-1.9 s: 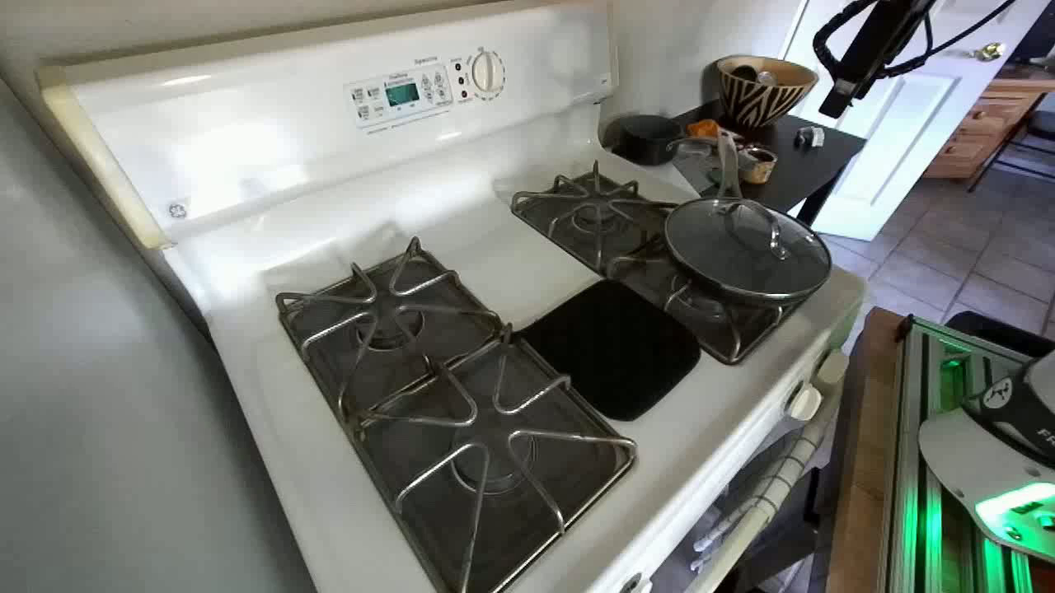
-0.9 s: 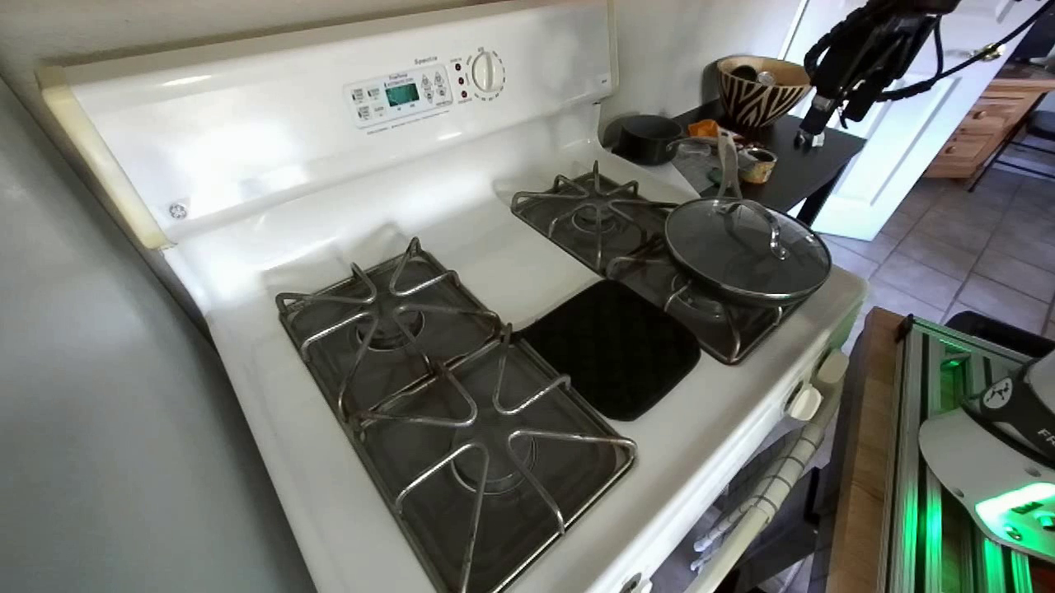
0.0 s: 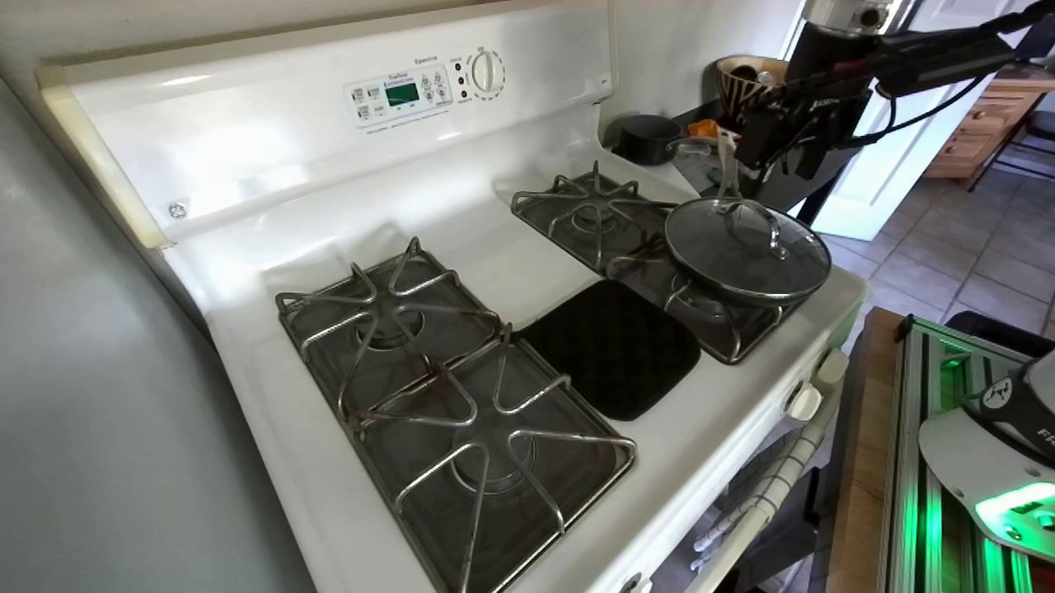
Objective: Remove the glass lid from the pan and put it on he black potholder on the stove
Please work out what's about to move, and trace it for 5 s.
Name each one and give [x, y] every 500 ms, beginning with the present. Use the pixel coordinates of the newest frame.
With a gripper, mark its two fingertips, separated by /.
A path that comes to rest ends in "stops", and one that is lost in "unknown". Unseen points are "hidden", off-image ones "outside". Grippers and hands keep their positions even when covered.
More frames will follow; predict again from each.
gripper: [801, 176]/[749, 194] [791, 195]/[740, 214] [775, 209]/[731, 225] [768, 215]/[725, 231] [748, 223]/[730, 230] [746, 224]/[731, 229] [741, 225]/[740, 225] stops

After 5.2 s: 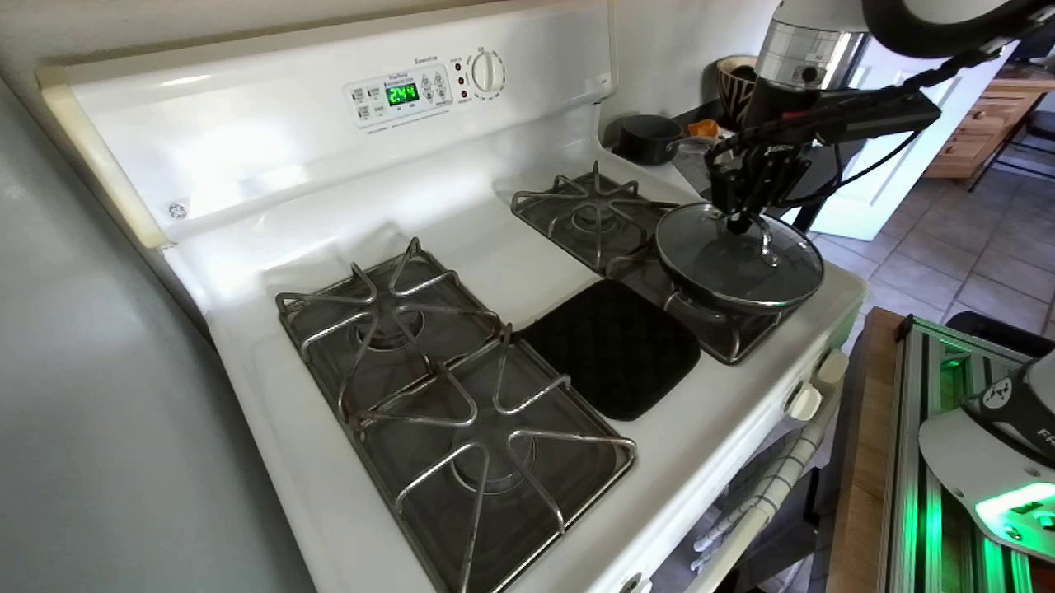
glass lid: [738, 254] [745, 250] [746, 245] [726, 246] [690, 254] [645, 279] [595, 311] [586, 334] [593, 343] [598, 343] [602, 339]
gripper: [736, 232]/[736, 232] [742, 227]/[742, 227] [744, 222]/[744, 222] [723, 221]/[723, 221] [687, 224]/[687, 224] [644, 249]/[643, 250] [590, 282]/[589, 282] [583, 310]/[582, 310] [590, 320]/[590, 320] [594, 318]/[593, 318] [597, 314]/[596, 315]

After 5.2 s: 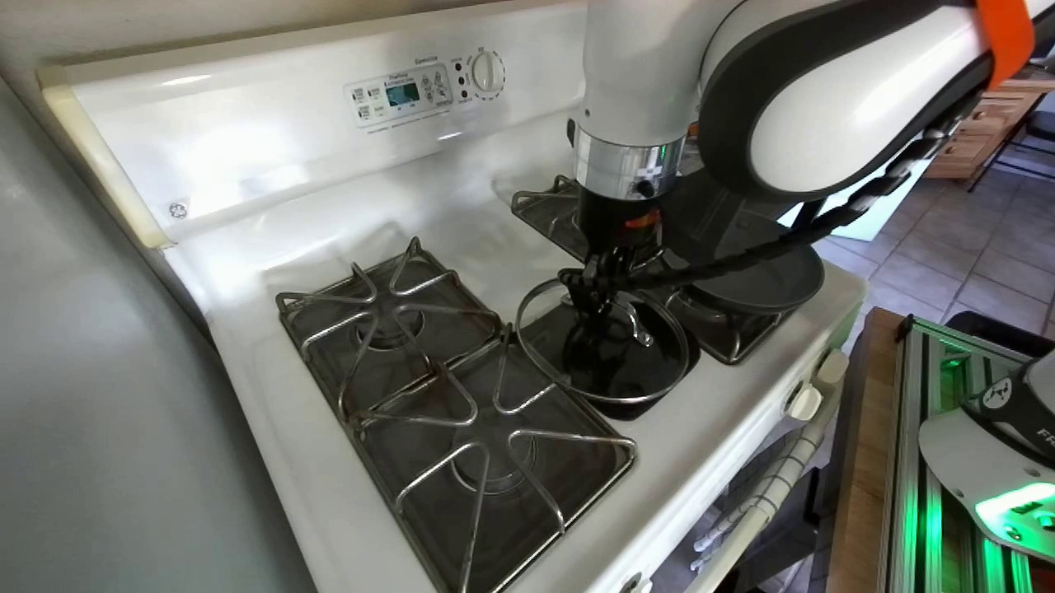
gripper: [600, 312]/[599, 312] [601, 309]/[601, 310] [602, 309]/[602, 310] [608, 304]/[607, 305] [620, 295]/[620, 296] [620, 294]/[620, 295] [632, 299]/[622, 325] [639, 279]/[616, 331] [635, 289]/[610, 340] [630, 269]/[602, 317] [687, 190]/[660, 236]

